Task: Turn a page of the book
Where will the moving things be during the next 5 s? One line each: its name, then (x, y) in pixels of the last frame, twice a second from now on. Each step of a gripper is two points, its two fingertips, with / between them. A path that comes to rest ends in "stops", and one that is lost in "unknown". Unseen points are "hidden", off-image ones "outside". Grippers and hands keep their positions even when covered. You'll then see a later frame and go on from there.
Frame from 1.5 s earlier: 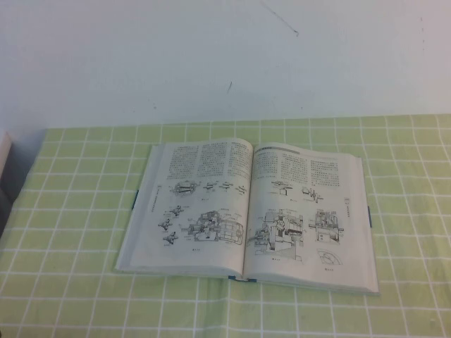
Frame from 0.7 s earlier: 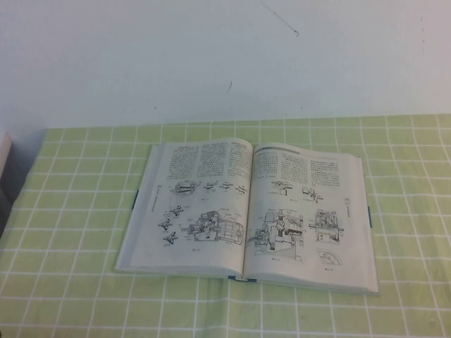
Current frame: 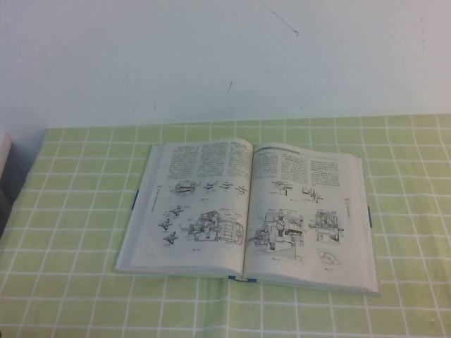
robot's left gripper: outside outside outside outside outside outside outside outside (23, 248)/(23, 248) (89, 198)/(89, 198) (139, 188)/(139, 188)
robot's right gripper: outside outside outside outside outside outside outside outside outside outside (401, 188)/(421, 183)

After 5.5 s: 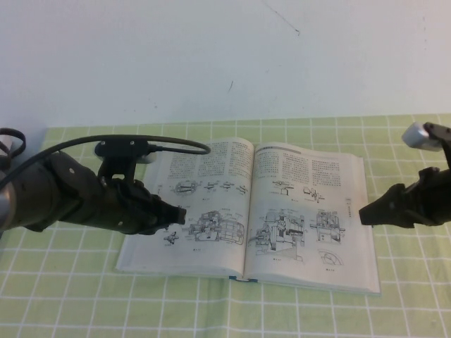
robot's left gripper: (169, 220)/(169, 220) (169, 230)/(169, 230) (169, 230)/(169, 230) (169, 230)/(169, 230) (169, 230)/(169, 230) (169, 229)/(169, 229) (169, 229)/(169, 229) (178, 211)/(178, 211) (186, 219)/(186, 219) stops
robot's right gripper: (361, 217)/(377, 216) (347, 232)/(364, 232) (337, 230)/(352, 232) (334, 220)/(350, 221) (342, 232)/(359, 234) (334, 228)/(350, 231) (326, 217)/(340, 221) (358, 216)/(375, 216) (344, 215)/(361, 218) (330, 219)/(347, 221) (337, 220)/(355, 222)

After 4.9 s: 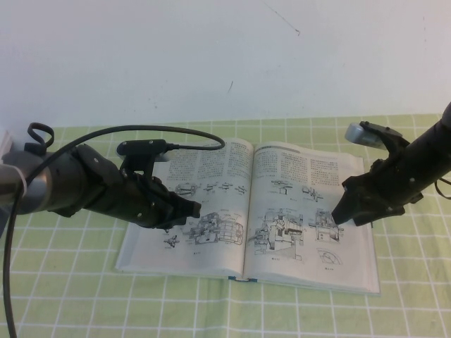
printed book page: (307, 211) (301, 208) (292, 200) (283, 191) (273, 181) (270, 177) (269, 174) (268, 171) (260, 171) (218, 193) (193, 207)
robot's left gripper: (186, 220)/(186, 220) (186, 220)/(186, 220) (186, 220)/(186, 220) (186, 220)/(186, 220) (191, 213)/(191, 213) (230, 202)/(230, 202) (263, 271)/(263, 271) (264, 276)/(264, 276) (258, 258)/(258, 258) (244, 238)/(244, 238) (222, 256)/(222, 256)
robot's right gripper: (334, 217)/(352, 219) (331, 217)/(349, 220) (315, 207)/(331, 212) (296, 187)/(308, 193) (288, 174)/(297, 181) (286, 170)/(296, 178) (286, 169)/(295, 177) (285, 165)/(294, 173) (284, 162)/(292, 171) (285, 166)/(293, 175) (329, 228)/(332, 228)

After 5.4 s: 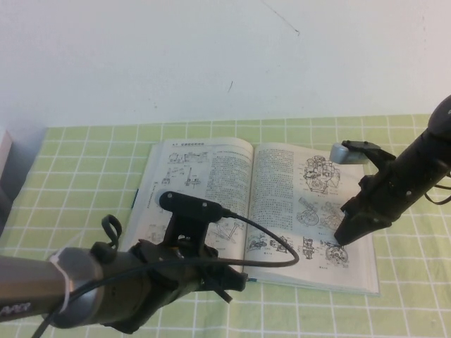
robot's left gripper: (213, 261)/(213, 261) (247, 213)/(247, 213) (159, 192)/(159, 192) (4, 100)/(4, 100) outside outside outside outside outside outside outside
robot's right gripper: (337, 237)/(337, 237) (390, 142)/(390, 142) outside outside outside stops

